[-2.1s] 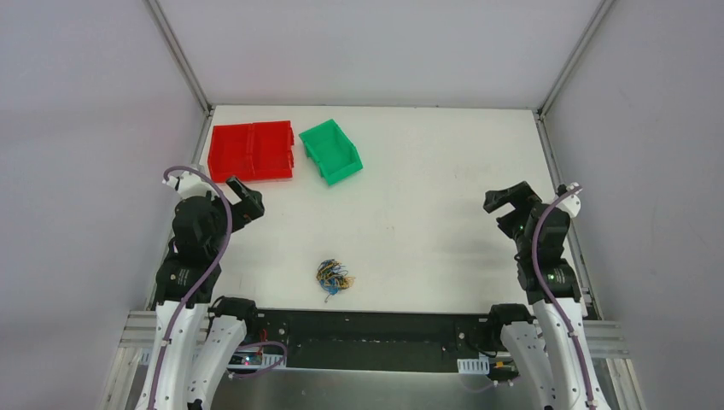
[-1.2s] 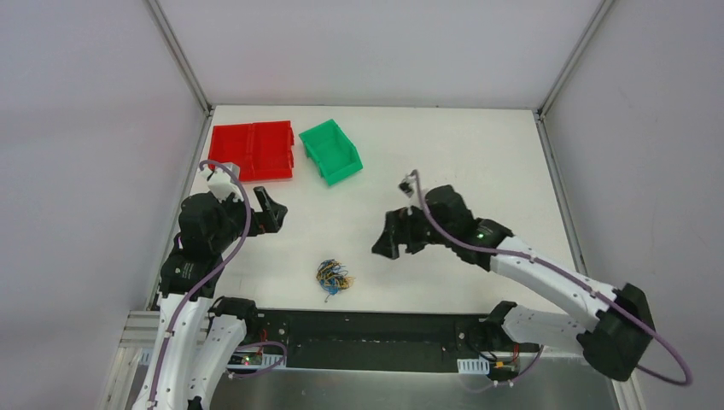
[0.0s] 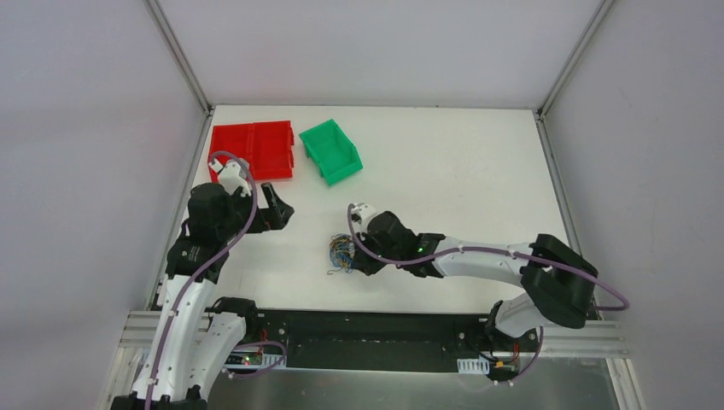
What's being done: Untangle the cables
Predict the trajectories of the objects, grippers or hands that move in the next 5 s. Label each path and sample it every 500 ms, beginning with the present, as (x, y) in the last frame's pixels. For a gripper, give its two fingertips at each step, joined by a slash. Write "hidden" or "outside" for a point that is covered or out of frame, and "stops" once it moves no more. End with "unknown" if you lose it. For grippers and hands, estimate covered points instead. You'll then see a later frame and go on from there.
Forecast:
tangled multicoloured cable bundle: (344, 253) (382, 232) (392, 227) (391, 227) (391, 228) (392, 228) (398, 224) (410, 216) (431, 221) (421, 228) (421, 228)
thin black cable: (343, 250) (382, 230) (392, 223) (391, 223) (391, 223) (390, 223) (391, 219) (392, 212) (382, 211) stops
robot's left gripper: (263, 210)/(293, 208) (311, 220)/(336, 216) (343, 224)/(365, 225) (379, 214)/(384, 215) (379, 220)/(379, 220) (378, 219)/(378, 219) (378, 219)/(379, 219) (336, 206)/(337, 206) (293, 198)/(294, 198) (298, 205)/(298, 205) (308, 205)/(309, 205)
robot's right gripper: (352, 264)/(352, 264) (383, 233)/(404, 228) (410, 226)/(428, 227) (420, 218)/(435, 222) (395, 229)/(409, 231) (396, 237)/(408, 239) (401, 239)/(404, 239) (442, 216)/(442, 216) (502, 229)/(502, 229) (490, 223)/(496, 231) (445, 207)/(464, 216)

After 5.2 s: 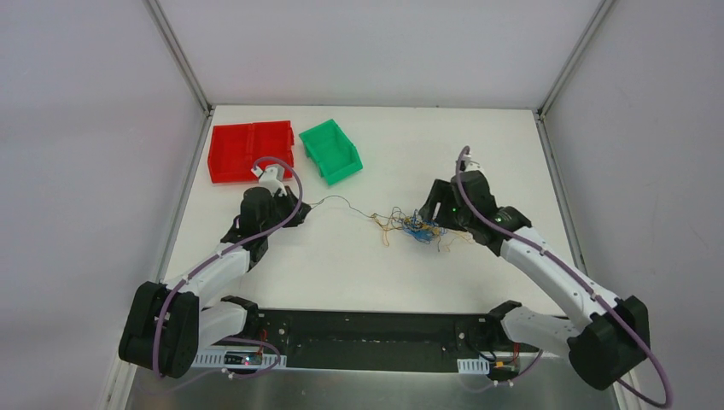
tangled multicoloured cable bundle: (421, 228) (421, 228) (423, 229) (433, 230) (443, 230) (453, 231) (454, 231) (454, 231) (454, 231) (446, 225) (447, 224)
thin black cable: (379, 215) (379, 215) (379, 215) (383, 213) (388, 211) (392, 210) stops
robot's left gripper: (308, 205)/(309, 205) (309, 205)/(309, 205) (308, 204)/(309, 204) (282, 200)/(283, 199) (270, 202)/(270, 202) (293, 202)/(311, 201) (309, 192)/(334, 193) (308, 196)/(330, 182) (321, 204)/(340, 186) (320, 202)/(343, 187) (316, 198)/(342, 190)
robot's right gripper: (421, 211)/(443, 217) (401, 219)/(425, 222) (405, 221)/(425, 222) (453, 219)/(465, 223) (459, 222)/(471, 228) (444, 220)/(457, 226) (440, 218)/(458, 226) (452, 208)/(476, 220) (456, 208)/(484, 226) (450, 224)/(461, 232) (448, 217)/(448, 217)

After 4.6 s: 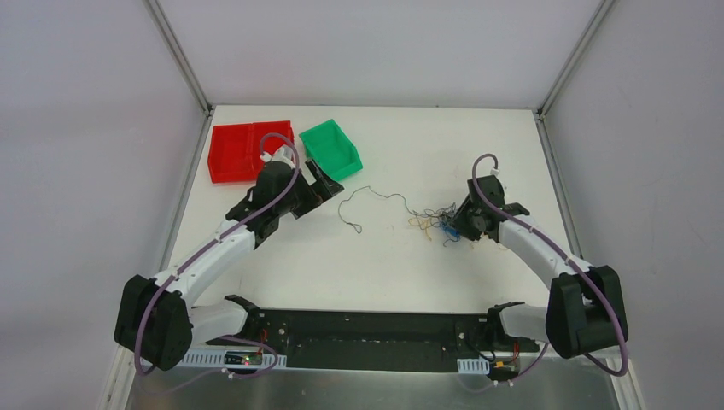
tangled multicoloured cable bundle: (445, 224) (447, 224) (449, 224) (449, 225) (440, 211) (432, 194) (423, 180) (416, 168) (416, 169) (430, 201) (466, 231)
thin black cable: (390, 205) (390, 205) (390, 205) (390, 205) (388, 198) (382, 195) (388, 191) (394, 188) (384, 189) (364, 208) (316, 237)
robot's left gripper: (319, 201)/(342, 187) (316, 197)/(342, 190) (332, 184)/(358, 191) (331, 181)/(357, 190) (336, 180)/(360, 192) (354, 170)/(373, 192) (362, 166)/(378, 193) (381, 163)/(392, 189) (399, 174)/(399, 174) (363, 181)/(364, 182) (317, 204)/(317, 204)
robot's right gripper: (450, 225)/(457, 230) (447, 215)/(447, 215) (440, 194)/(463, 206) (440, 218)/(462, 228) (443, 209)/(443, 209) (438, 187)/(438, 187) (431, 173)/(431, 173) (420, 163)/(420, 163) (419, 163)/(419, 163) (449, 208)/(449, 208) (487, 233)/(487, 233)

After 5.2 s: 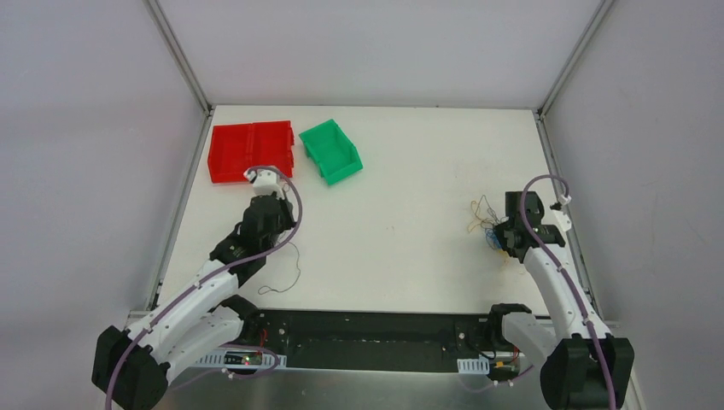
tangled multicoloured cable bundle: (493, 231) (490, 242) stops
thin black cable: (285, 251) (297, 247) (309, 202) (327, 164) (295, 113) (286, 92) (293, 121) (289, 156) (273, 97) (268, 86) (272, 99)
robot's left gripper: (289, 203)/(289, 203) (304, 203)/(305, 203) (309, 164)/(309, 164) (332, 124)/(333, 124) (289, 77)/(290, 77) (271, 62)/(271, 62) (272, 92)/(273, 92) (266, 114)/(266, 114) (253, 49)/(254, 49) (255, 47)/(256, 47) (260, 59)/(261, 59)
robot's right gripper: (503, 236)/(503, 237) (470, 213)/(488, 237) (455, 212)/(477, 231) (474, 209)/(497, 233) (475, 206)/(498, 230) (474, 203)/(497, 226) (473, 204)/(496, 227) stops

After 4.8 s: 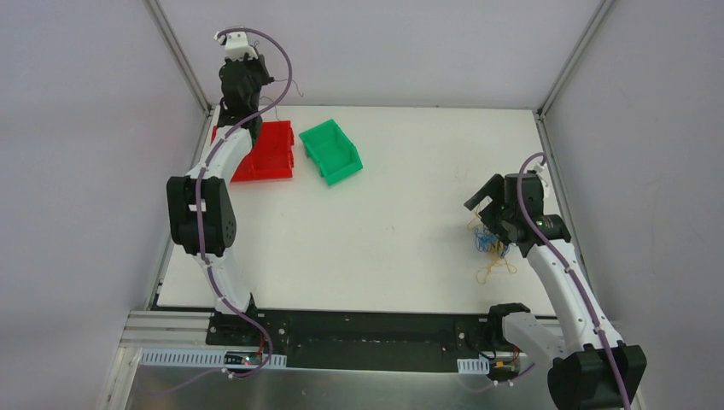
thin black cable: (271, 91) (274, 119) (272, 141) (269, 145) stops
robot's left gripper: (260, 54)/(261, 54) (263, 85)/(263, 84) (256, 112)/(257, 112) (245, 112)/(245, 112) (245, 122)/(245, 122) (247, 132)/(247, 132) (256, 138)/(256, 138) (269, 146)/(269, 147) (281, 143)/(281, 144) stops

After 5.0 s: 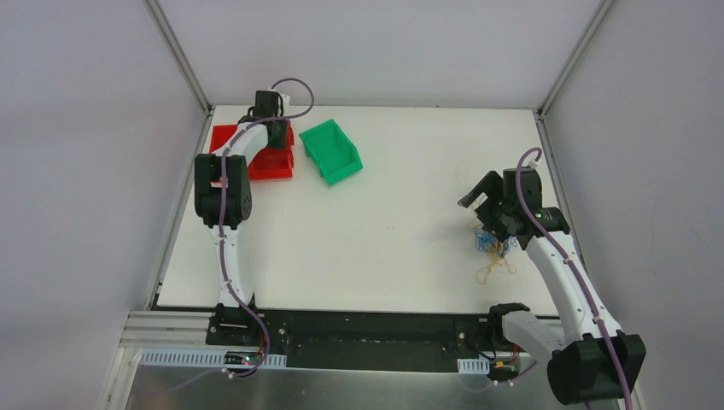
tangled multicoloured cable bundle: (491, 246) (491, 246) (490, 245) (480, 241) (469, 236) (457, 233) (456, 232) (456, 230) (431, 223) (421, 206) (428, 199)
robot's left gripper: (277, 145)/(281, 146) (269, 129)/(277, 130) (282, 128)/(309, 131) (311, 188)/(341, 183) (305, 198)/(335, 193) (311, 204)/(339, 199) (338, 215)/(360, 216) (340, 218)/(362, 221) (345, 220)/(366, 225) (353, 224)/(373, 230) (369, 225)/(387, 231)
robot's right gripper: (461, 202)/(484, 225) (461, 202)/(484, 225) (468, 210)/(492, 233) (491, 220)/(512, 245) (460, 230)/(477, 252) (433, 214)/(444, 227) (437, 217)/(453, 232) (460, 232)/(474, 249) (427, 237)/(427, 237) (422, 217)/(422, 217) (426, 215)/(426, 215)

